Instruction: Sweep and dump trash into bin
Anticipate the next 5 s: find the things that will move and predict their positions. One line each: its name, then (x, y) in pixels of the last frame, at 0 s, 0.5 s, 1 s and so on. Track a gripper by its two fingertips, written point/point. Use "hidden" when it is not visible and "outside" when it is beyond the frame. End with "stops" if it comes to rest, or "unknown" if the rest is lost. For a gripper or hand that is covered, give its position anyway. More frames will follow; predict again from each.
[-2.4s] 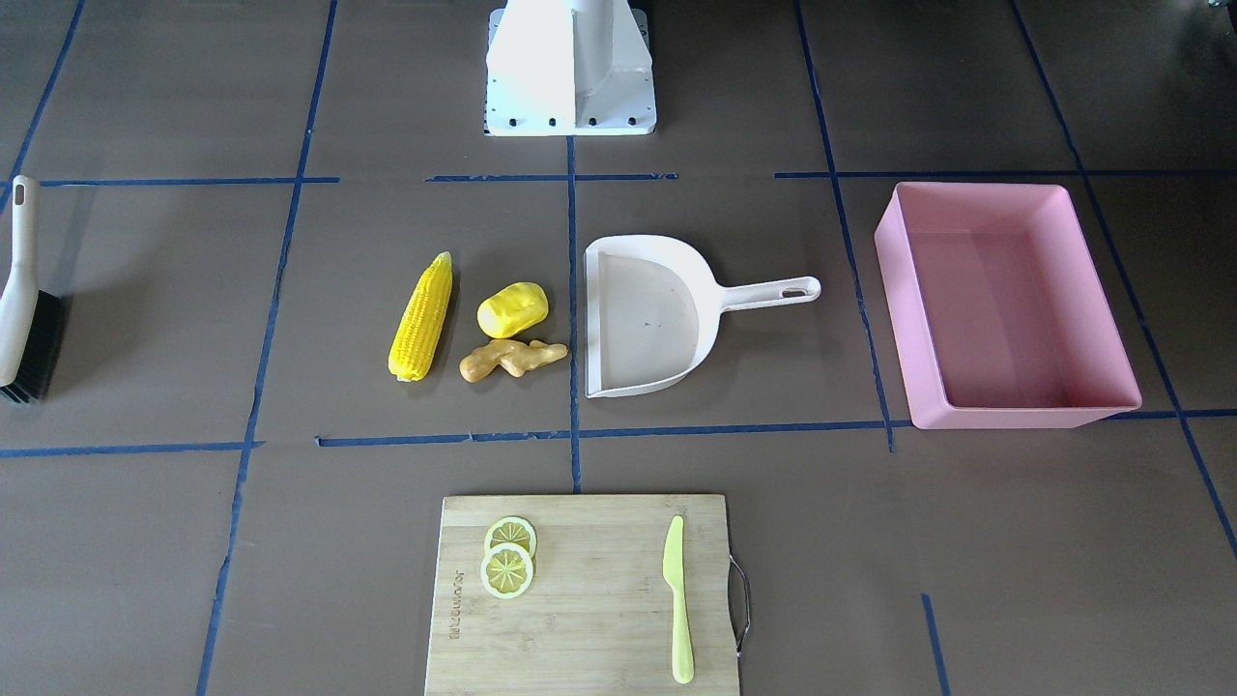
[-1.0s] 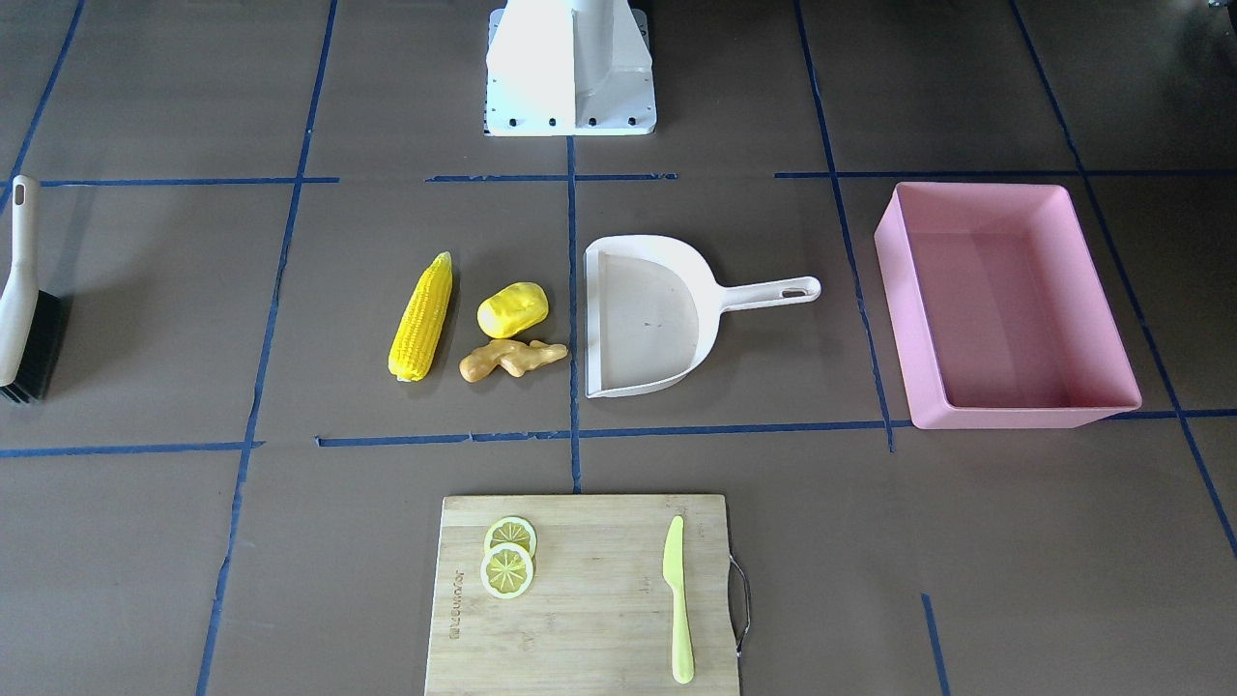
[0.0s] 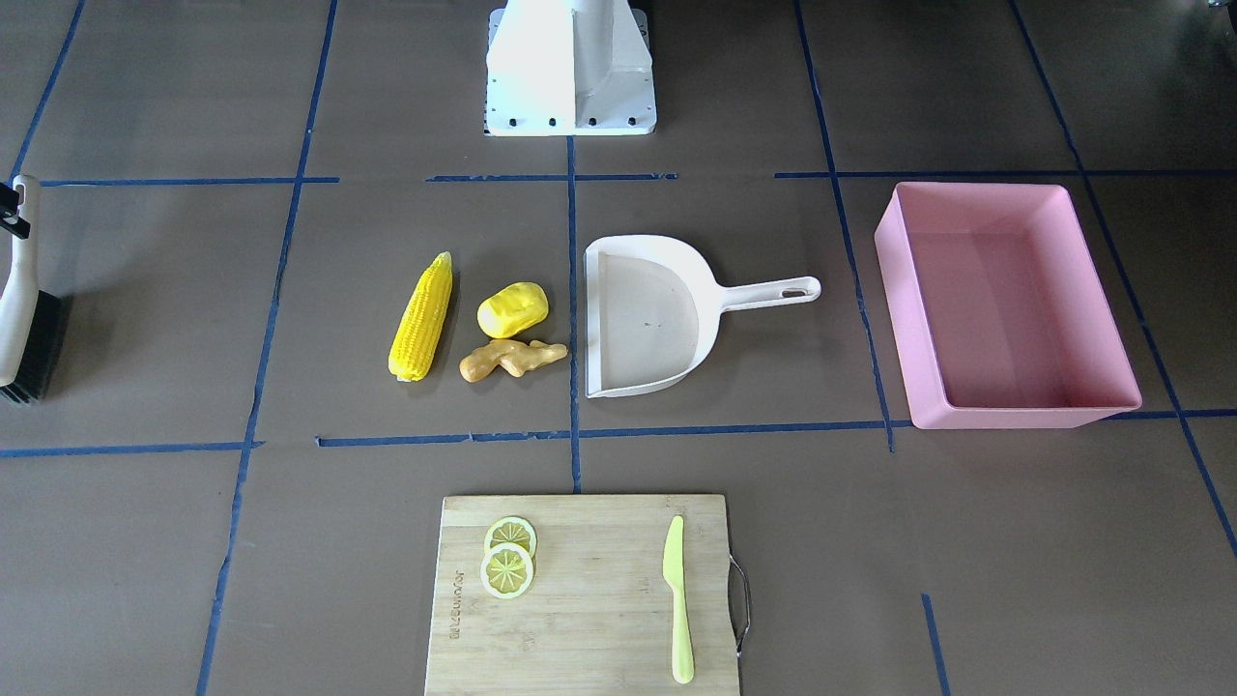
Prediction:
robot's left gripper: outside outside outside outside outside outside outside (1167, 348)/(1088, 291) (965, 344)/(913, 278) (826, 322)/(799, 253) (800, 318)/(786, 251)
robot's right gripper: (48, 243)/outside (64, 250)/(2, 262) (74, 260)/(21, 271) (72, 266)/(50, 271) stops

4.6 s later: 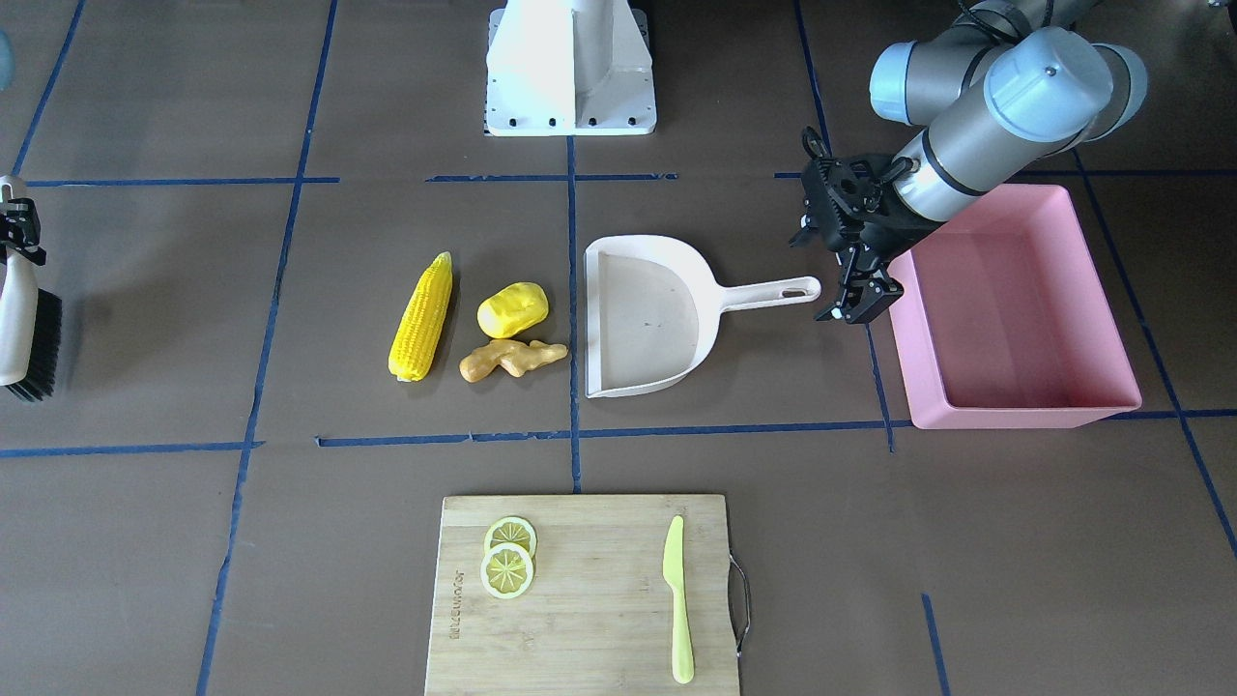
white brush with black bristles: (21, 309) (20, 308) (19, 307) (18, 306) (17, 305) (16, 304) (15, 304) (15, 304) (31, 303) (91, 303) (150, 302)
robot's left gripper: (820, 320)/(796, 252) (796, 318)/(782, 252) (782, 323)/(769, 260) (777, 329)/(766, 268) (771, 326)/(759, 268) (769, 326)/(759, 281) (764, 316)/(759, 293) (764, 316)/(759, 295) (766, 323)/(762, 303) stops
robot's right gripper: (65, 268)/(46, 272) (64, 267)/(45, 271) (63, 265)/(44, 269) (62, 264)/(43, 268) (61, 263)/(42, 267) (60, 262)/(41, 266) (59, 261)/(41, 265) (59, 260)/(40, 264) (59, 260)/(40, 264) (68, 262)/(49, 265) (161, 257)/(143, 260)

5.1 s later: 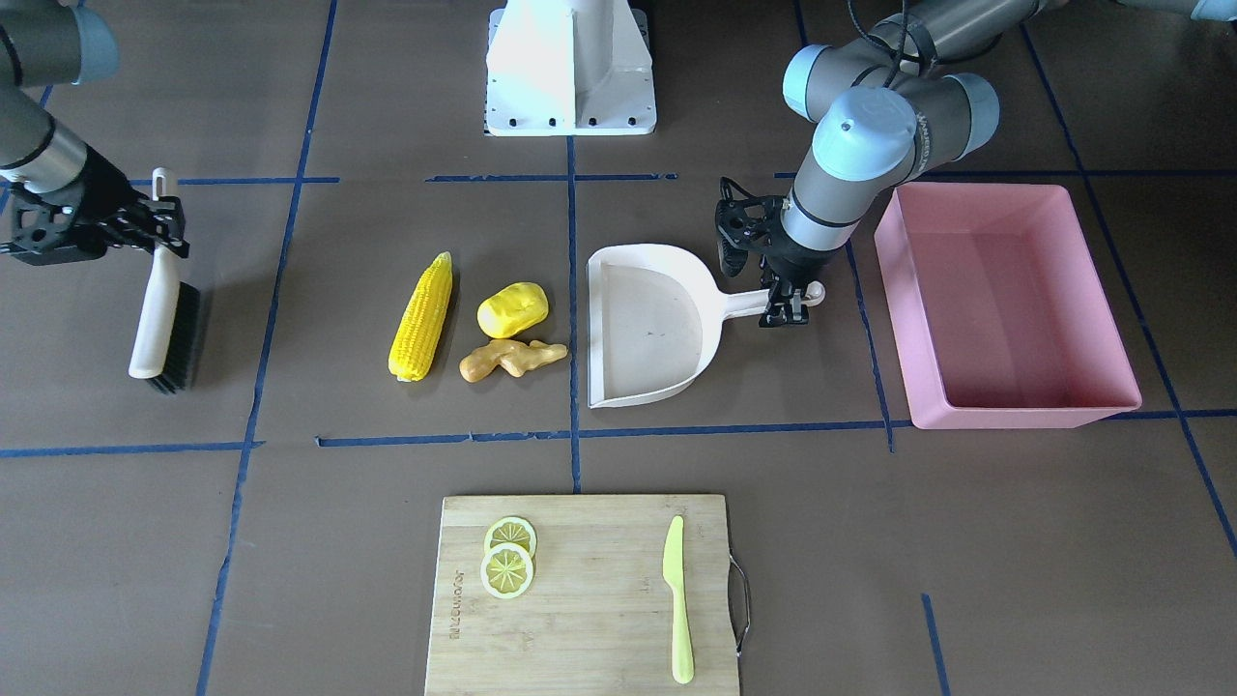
white brush with black bristles: (164, 302) (255, 295) (346, 288) (423, 282) (457, 282) (489, 282) (512, 283) (534, 284) (548, 284) (561, 283) (584, 282)
yellow corn cob: (421, 319) (433, 319) (444, 319) (459, 319) (490, 319) (520, 319) (544, 323) (567, 327) (580, 330) (592, 329) (617, 326)
yellow lemon-like lump: (512, 309) (512, 309) (512, 309) (518, 309) (540, 309) (563, 309) (586, 309) (610, 309) (622, 309) (634, 310) (658, 311)
ginger root: (512, 360) (514, 360) (515, 360) (521, 361) (540, 365) (559, 369) (573, 377) (587, 385) (596, 390) (609, 390) (632, 384)
robot's right gripper: (197, 259)/(180, 261) (329, 249)/(313, 250) (412, 247)/(396, 247) (459, 243)/(442, 243) (491, 234)/(475, 234) (525, 242)/(508, 242) (548, 246)/(531, 245) (571, 246)/(554, 246) (579, 243)/(562, 242) (591, 245)/(574, 245) (614, 240)/(597, 241)

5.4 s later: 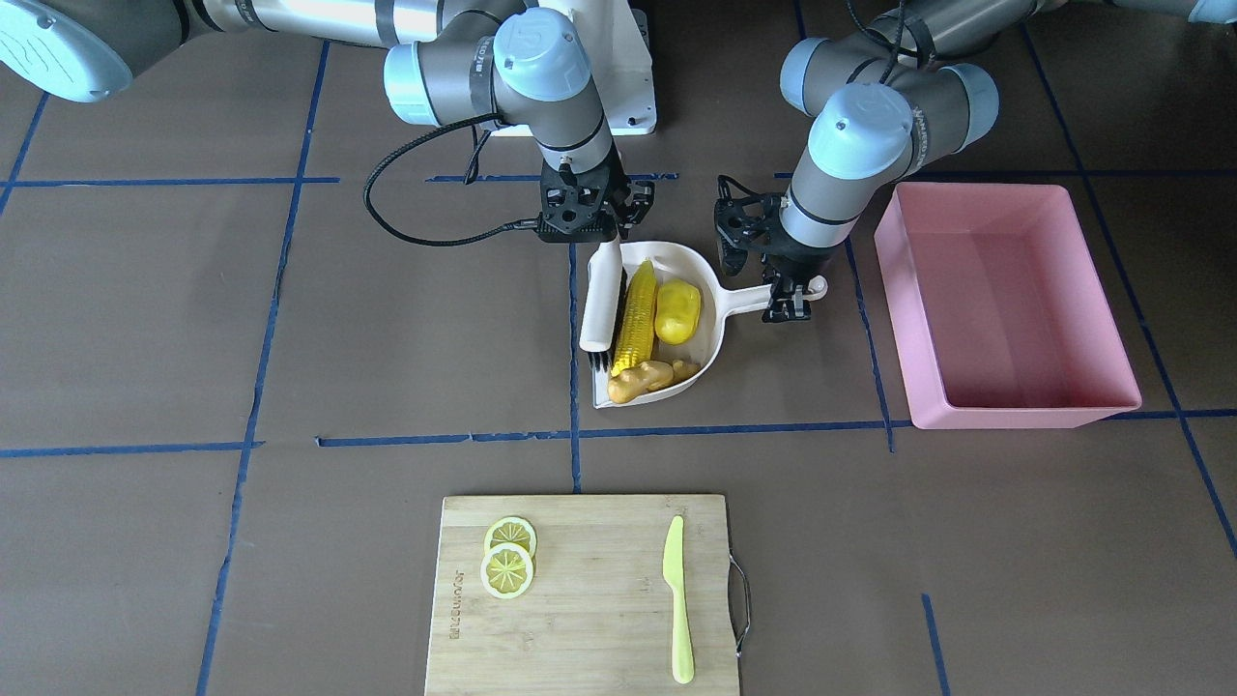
white brush with black bristles: (603, 280) (613, 275) (591, 273) (550, 275) (509, 276) (492, 276) (481, 276) stops
white dustpan: (671, 321) (671, 321) (672, 321) (673, 321) (674, 321) (669, 317) (669, 309) (701, 290) (807, 287) (931, 288) (1038, 296)
yellow corn cob: (636, 323) (641, 321) (644, 321) (644, 321) (644, 321) (638, 317) (639, 309) (674, 290) (783, 288) (909, 290) (1020, 300)
yellow lemon-like lump: (677, 311) (682, 311) (685, 312) (685, 312) (686, 313) (681, 308) (684, 300) (722, 282) (830, 282) (955, 285) (1064, 295)
ginger root: (649, 379) (656, 375) (660, 374) (660, 374) (661, 375) (657, 374) (661, 370) (700, 356) (821, 357) (960, 361) (1081, 370)
robot's left gripper: (771, 321)/(767, 300) (770, 321)/(766, 300) (771, 321)/(767, 300) (771, 322)/(767, 301) (772, 322)/(768, 301) (770, 320)/(765, 298) (766, 313)/(761, 291) (810, 301)/(804, 276) (863, 289)/(857, 263) (1012, 276)/(1003, 249) (1165, 307)/(1151, 281)
robot's right gripper: (631, 235)/(613, 235) (638, 229)/(621, 230) (642, 209)/(624, 211) (618, 206)/(600, 208) (539, 229)/(521, 230) (504, 229)/(485, 231) (498, 231)/(480, 233) stops

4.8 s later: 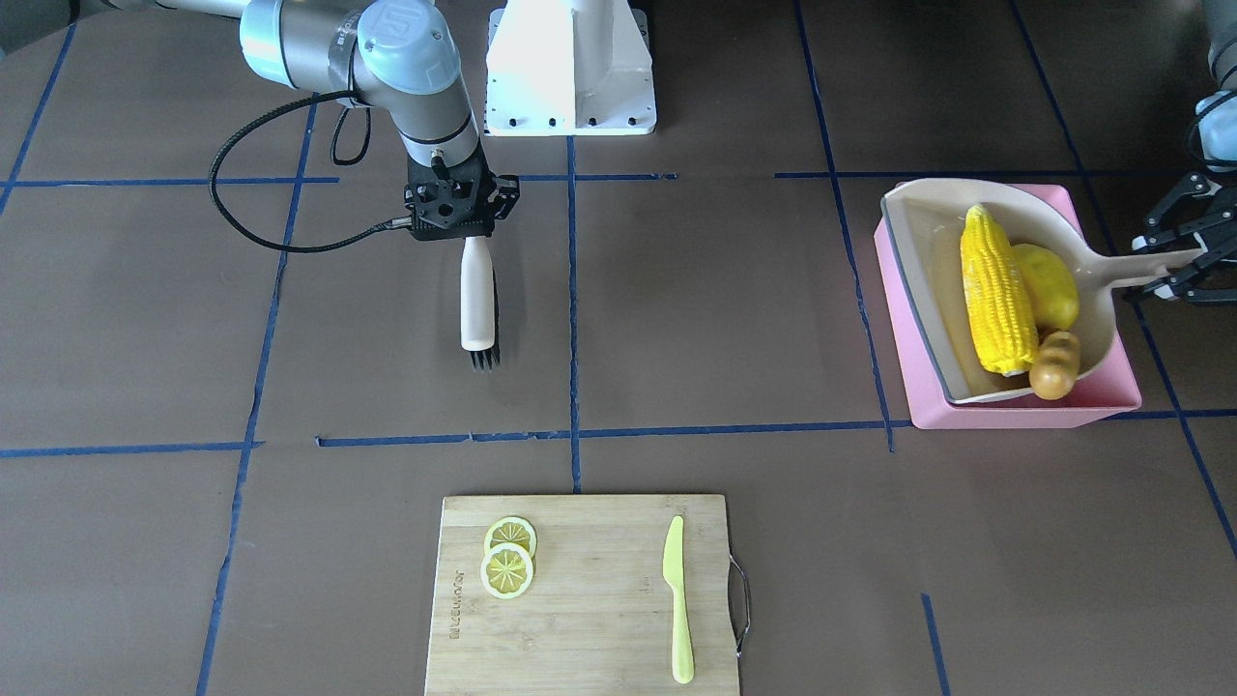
white dustpan: (1015, 288) (1088, 314) (1098, 320) (1100, 323) (1104, 325) (1108, 325) (1116, 324) (1125, 323) (1130, 315) (1133, 303) (1151, 298)
yellow corn cob: (995, 292) (1072, 316) (1080, 322) (1080, 326) (1080, 328) (1080, 327) (1061, 320) (1035, 310) (1007, 303) (986, 297) (1017, 288)
yellow lemon-like lump: (1040, 288) (1115, 311) (1126, 317) (1130, 322) (1134, 325) (1139, 326) (1146, 323) (1154, 319) (1154, 307) (1139, 289) (1077, 269)
ginger root: (1055, 363) (1136, 383) (1138, 383) (1131, 382) (1124, 379) (1119, 374) (1098, 371) (1071, 369) (1031, 378) (986, 394) (986, 394)
robot's left gripper: (1127, 297)/(1114, 271) (1210, 315)/(1194, 290) (1235, 315)/(1220, 292) (1235, 322)/(1221, 299) (1230, 323)/(1217, 301) outside/(1231, 308) outside outside outside outside outside

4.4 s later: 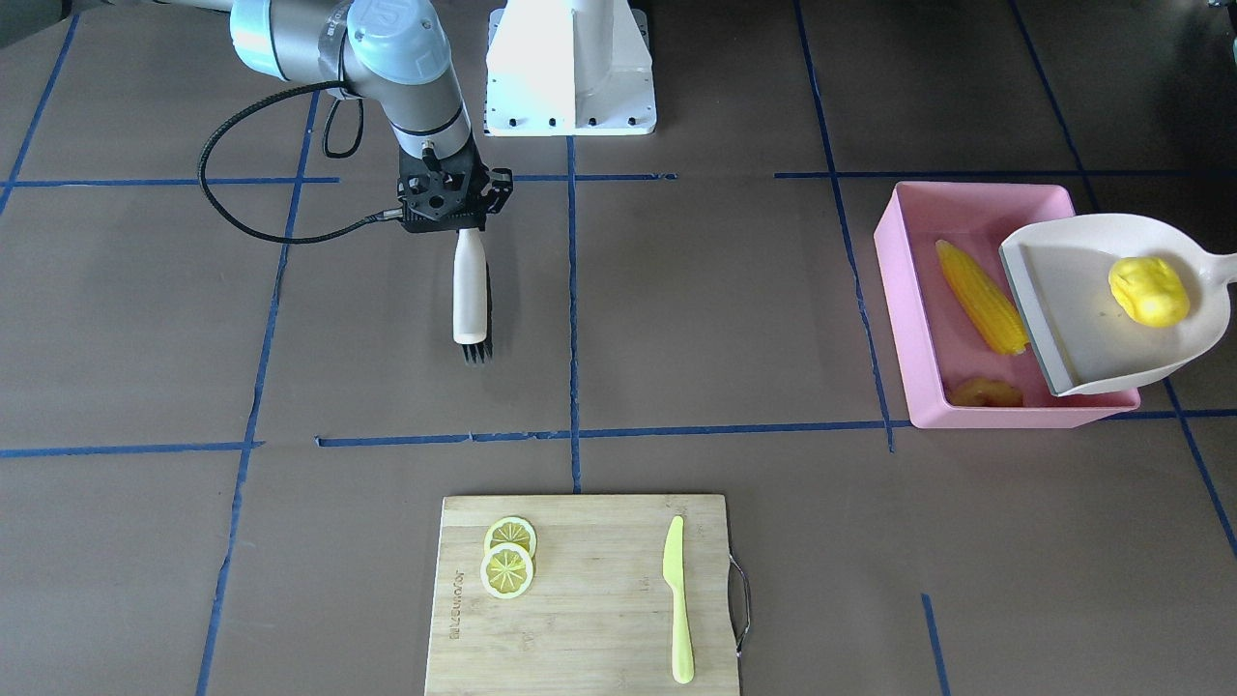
white dustpan: (1131, 304) (1148, 299) (1157, 294) (1148, 290) (1129, 285) (1036, 278) (943, 271) (852, 266) (782, 274) (713, 282) (665, 289)
yellow corn cob: (982, 298) (1012, 290) (1032, 284) stops
yellow lemon-like lump: (1148, 292) (1086, 272) (1029, 263) (980, 273) (938, 283) stops
robot's left gripper: outside outside outside outside outside outside/(1235, 212) (1185, 231)/(1161, 207) (969, 246)/(958, 220) (831, 256)/(828, 233) (769, 276)/(766, 255) (754, 293)/(750, 269)

